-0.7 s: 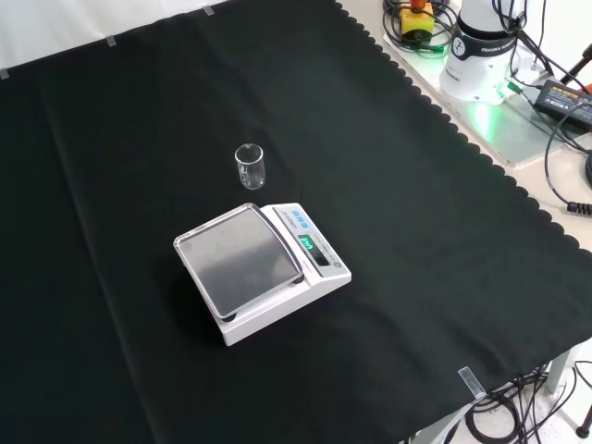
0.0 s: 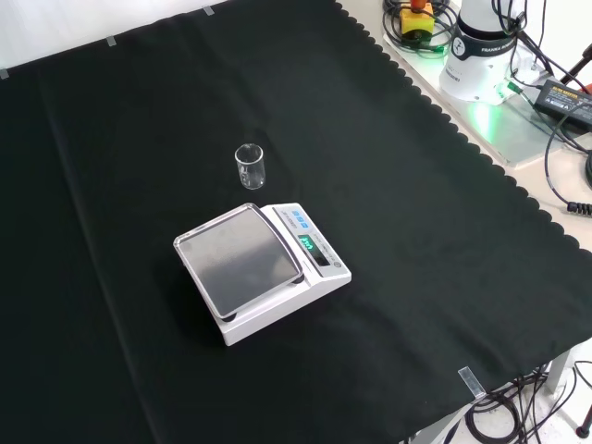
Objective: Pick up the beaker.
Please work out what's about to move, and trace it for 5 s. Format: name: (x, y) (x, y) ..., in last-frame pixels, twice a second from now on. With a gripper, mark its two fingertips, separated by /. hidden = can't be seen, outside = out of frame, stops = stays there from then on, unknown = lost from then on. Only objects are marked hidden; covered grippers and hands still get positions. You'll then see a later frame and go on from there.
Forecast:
robot gripper: outside outside (205, 0)/(286, 4) (194, 30)/(273, 40) (193, 72)/(265, 80) (194, 115)/(261, 119) (202, 136)/(265, 139) (210, 156)/(270, 159) (214, 160)/(272, 165) (218, 164)/(273, 170) (226, 167)/(269, 173)

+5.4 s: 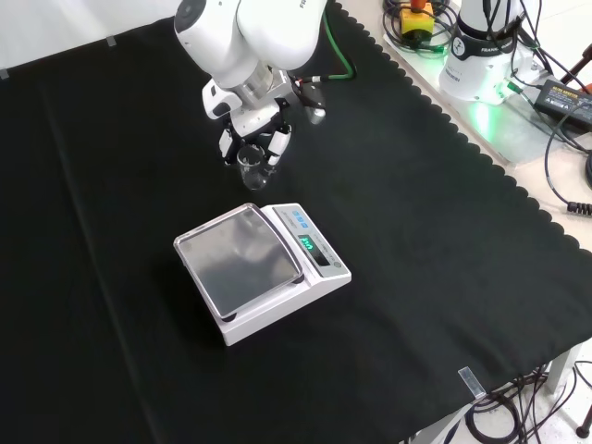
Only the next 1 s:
clear glass beaker: (253, 167) (249, 154) (241, 118)
robot gripper: (234, 169)/(266, 175) (230, 154)/(264, 161) (219, 117)/(258, 124)

